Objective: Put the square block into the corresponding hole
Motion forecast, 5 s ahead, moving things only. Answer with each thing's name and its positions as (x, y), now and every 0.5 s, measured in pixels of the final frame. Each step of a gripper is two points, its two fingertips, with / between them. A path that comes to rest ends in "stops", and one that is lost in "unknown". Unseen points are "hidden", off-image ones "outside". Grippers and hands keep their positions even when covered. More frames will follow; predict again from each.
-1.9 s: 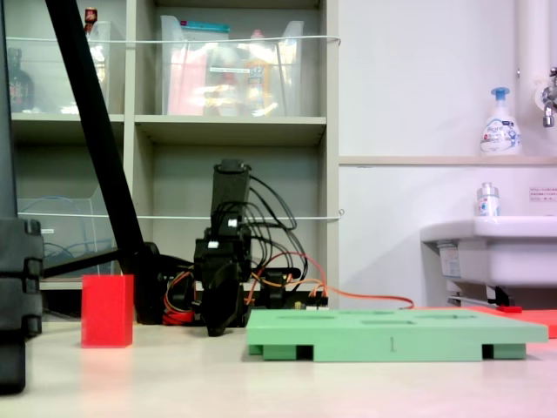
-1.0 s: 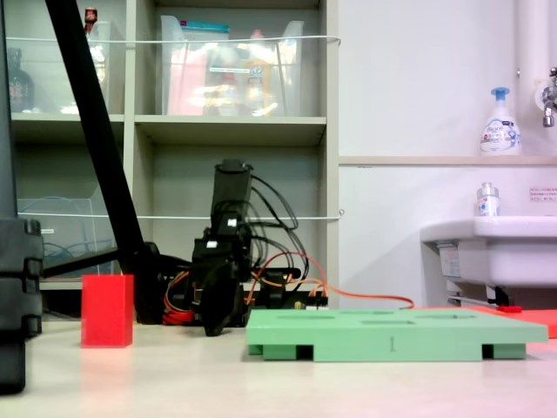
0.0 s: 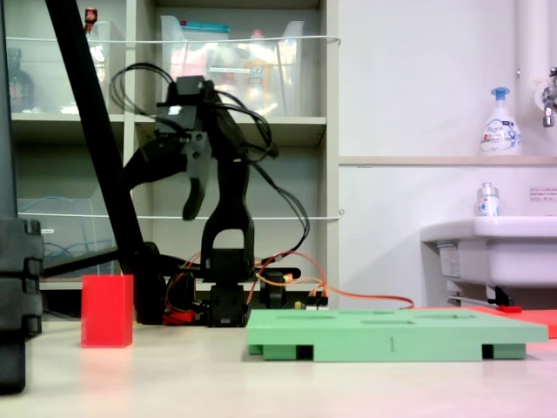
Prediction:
red square block: (107, 311) (107, 311) (107, 311) (124, 311) (130, 308) (131, 306) (138, 283) (205, 235) (342, 211) (342, 252) (351, 258)
black robot gripper: (122, 188)/(188, 219) (64, 224)/(163, 259) (54, 259)/(157, 298) (83, 308)/(155, 317) (99, 306)/(159, 310) (105, 304)/(160, 305) (116, 279)/(168, 283) (181, 228)/(235, 235) (313, 214)/(369, 208) (314, 255)/(370, 250) (324, 263)/(380, 255)

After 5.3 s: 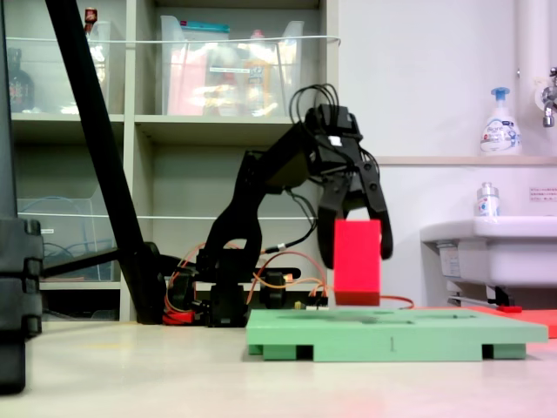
red square block: (357, 262) (373, 276) (381, 281) (389, 286) (390, 294) (391, 296) (390, 314) stops
black robot gripper: (330, 268)/(386, 259) (345, 280)/(401, 273) (352, 287)/(408, 279) (359, 293)/(415, 285) (360, 302)/(418, 293) (360, 306)/(419, 296) (357, 310)/(421, 298) (337, 297)/(424, 289) (298, 232)/(406, 238) (267, 212)/(337, 217) (235, 192)/(268, 196)

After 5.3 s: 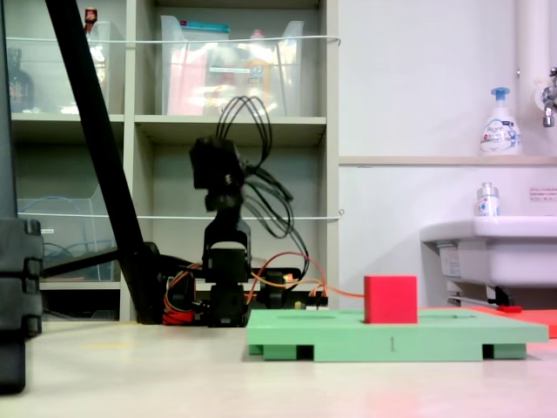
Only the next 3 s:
black robot gripper: (216, 179)/(226, 183) (213, 231)/(222, 234) (209, 283)/(218, 284) (206, 335)/(213, 335) (211, 335)/(218, 335) stops

